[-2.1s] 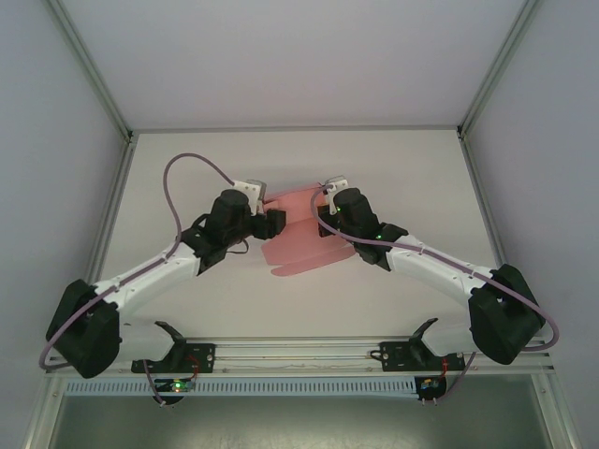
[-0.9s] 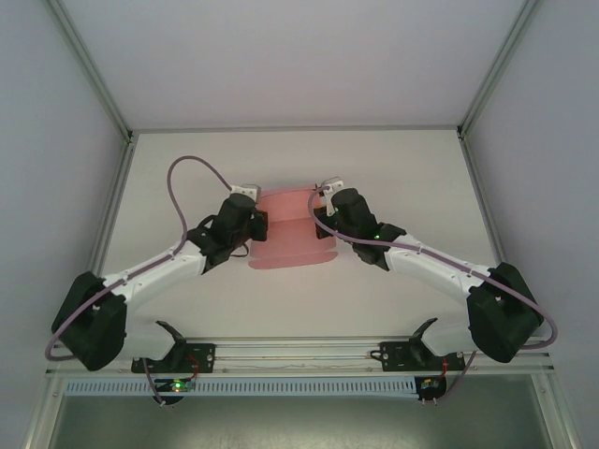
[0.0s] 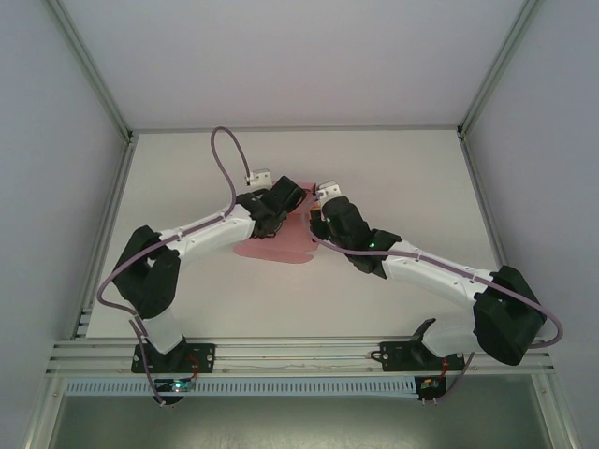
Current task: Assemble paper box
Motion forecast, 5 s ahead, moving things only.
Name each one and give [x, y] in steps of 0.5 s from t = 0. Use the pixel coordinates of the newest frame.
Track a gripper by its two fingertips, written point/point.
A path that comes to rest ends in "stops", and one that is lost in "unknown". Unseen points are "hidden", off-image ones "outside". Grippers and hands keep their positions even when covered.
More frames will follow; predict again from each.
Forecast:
pink paper box: [281, 223] [301, 227] [298, 230] [298, 230] [299, 228] [292, 227] [294, 222] [302, 215] [303, 213] [303, 216] [298, 225]
robot's left gripper: [258, 203]/[262, 202] [253, 213]/[277, 213] [259, 213]/[282, 213] [258, 210]/[289, 212] [248, 217]/[265, 218] [260, 214]/[270, 214] [260, 206]/[261, 206] [266, 208]/[267, 208] [267, 206]/[269, 206] [264, 204]/[266, 203] [266, 208]/[267, 208]
robot's right gripper: [316, 208]/[316, 208] [326, 205]/[327, 205] [318, 208]/[318, 207] [319, 207]/[319, 207] [320, 206]/[320, 206] [316, 207]/[316, 207] [314, 203]/[315, 203] [320, 185]/[320, 185] [325, 183]/[325, 183] [327, 189]/[327, 189] [318, 194]/[331, 192]

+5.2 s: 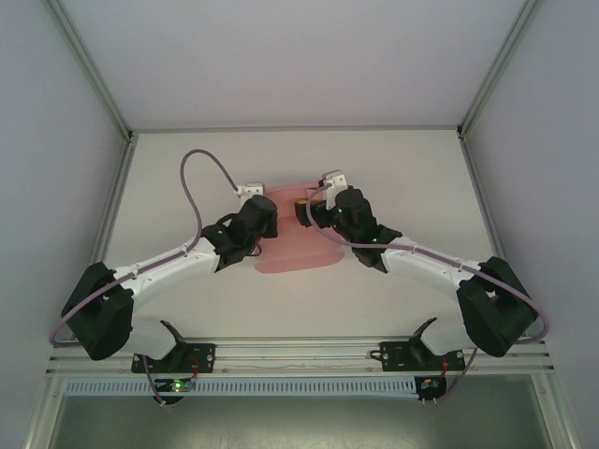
pink paper box: [297, 228] [298, 227] [299, 226] [300, 226] [300, 232] [300, 238] [298, 256] [300, 268] [302, 272] stops
robot's left gripper: [264, 211]/[266, 210] [262, 212]/[264, 212] [266, 215]/[267, 215] [266, 212]/[268, 212] [269, 213]/[270, 212] [267, 218]/[268, 218] [273, 233]/[274, 233] [288, 237]/[289, 237] [290, 239]/[293, 241] [286, 241]/[292, 245] [275, 242]/[283, 246]
robot's right gripper: [300, 200]/[330, 189] [313, 207]/[339, 192] [315, 210]/[323, 206] [319, 192]/[320, 192] [315, 190]/[324, 188] [304, 199]/[332, 181] [328, 199]/[360, 185] [315, 223]/[343, 209] [306, 227]/[333, 213] [301, 230]/[328, 216] [296, 228]/[323, 215]

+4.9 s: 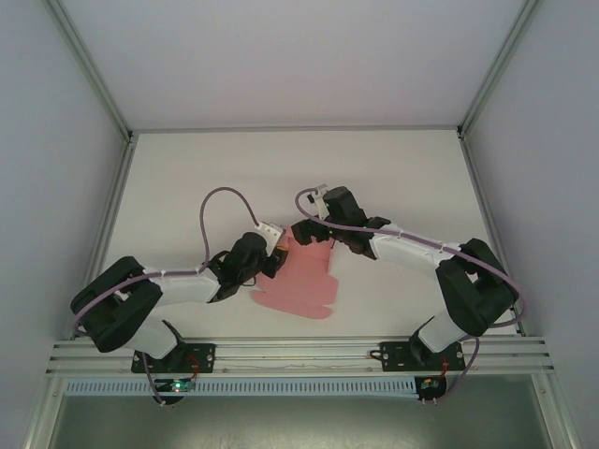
pink paper box: [299, 272] [292, 276] [296, 263] [303, 240] [307, 232] [309, 230] [312, 228] [312, 230] [306, 233] [299, 233] [292, 235]
robot's left gripper: [277, 242]/[286, 247] [278, 243]/[279, 243] [276, 233]/[276, 233] [275, 220]/[275, 220] [273, 214]/[273, 214] [274, 215]/[275, 215] [268, 220]/[284, 217] [259, 221]/[287, 219] [269, 222]/[283, 221] [268, 211]/[271, 210] [268, 211]/[271, 210]
robot's right gripper: [296, 228]/[323, 215] [294, 232]/[322, 218] [317, 228]/[347, 214] [324, 225]/[343, 217] [328, 203]/[328, 203] [330, 206]/[330, 206] [335, 203]/[335, 203] [336, 206]/[336, 206] [330, 209]/[330, 209] [323, 212]/[324, 212] [322, 216]/[322, 216]

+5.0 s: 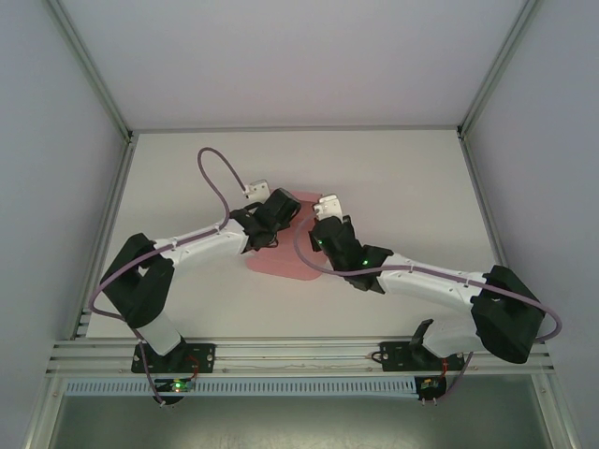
robot's left gripper: [267, 211]/[270, 210] [275, 209]/[280, 208] [275, 210]/[276, 210] [272, 198]/[272, 198] [267, 208]/[267, 208] [262, 209]/[270, 207] [255, 209]/[281, 208] [252, 209]/[281, 209] [260, 211]/[273, 211] [266, 211]/[279, 212] [269, 211]/[270, 211]

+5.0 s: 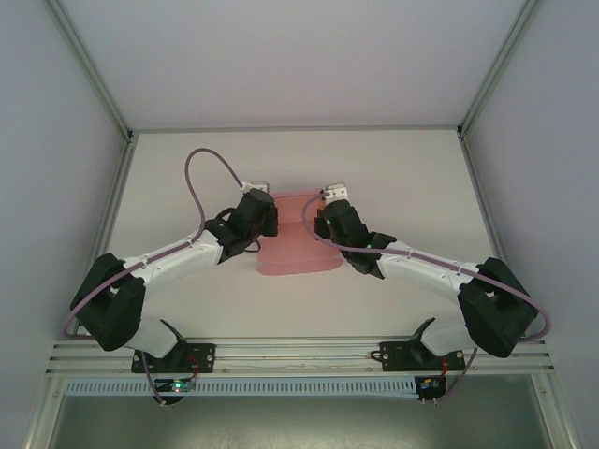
pink paper box: [299, 232] [302, 233] [305, 226] [305, 222] [305, 224] [303, 227] [300, 230] [304, 230] [310, 226] [307, 222] [301, 224]
robot's right gripper: [322, 209]/[322, 209] [324, 209]/[324, 209] [327, 199]/[328, 199] [326, 194]/[326, 194] [326, 201]/[328, 201] [315, 198]/[331, 193] [325, 210]/[339, 202] [316, 210]/[326, 204] [325, 201]/[326, 201] [328, 189]/[329, 188] [323, 192]/[330, 190]

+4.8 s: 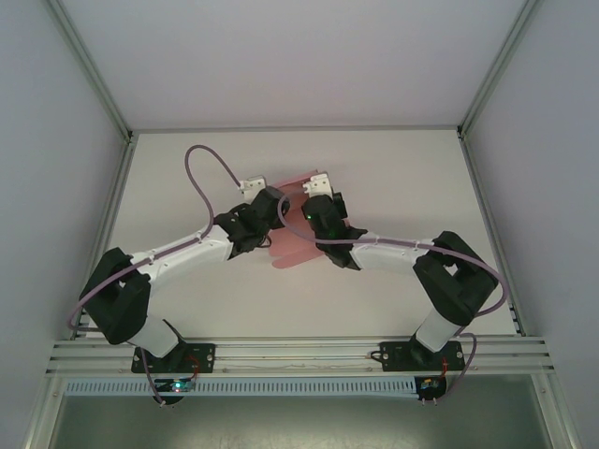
pink paper box: [303, 219] [297, 231] [289, 245] [277, 255] [276, 252] [279, 249] stops
robot's left gripper: [269, 207]/[269, 207] [264, 216]/[264, 216] [264, 220]/[265, 221] [279, 222]/[279, 223] [297, 236]/[297, 236] [306, 238]/[303, 244] [317, 208]/[304, 240] [281, 196]/[290, 232] [261, 190]/[283, 223] [217, 239]/[251, 250] [230, 240]/[263, 252]
robot's right gripper: [324, 188]/[325, 187] [310, 196]/[330, 185] [321, 204]/[350, 185] [357, 216]/[390, 204] [363, 218]/[397, 210] [369, 217]/[403, 210] [364, 217]/[398, 209] [352, 199]/[381, 182] [325, 207]/[340, 175] [285, 219]/[274, 190] [288, 223]/[281, 208]

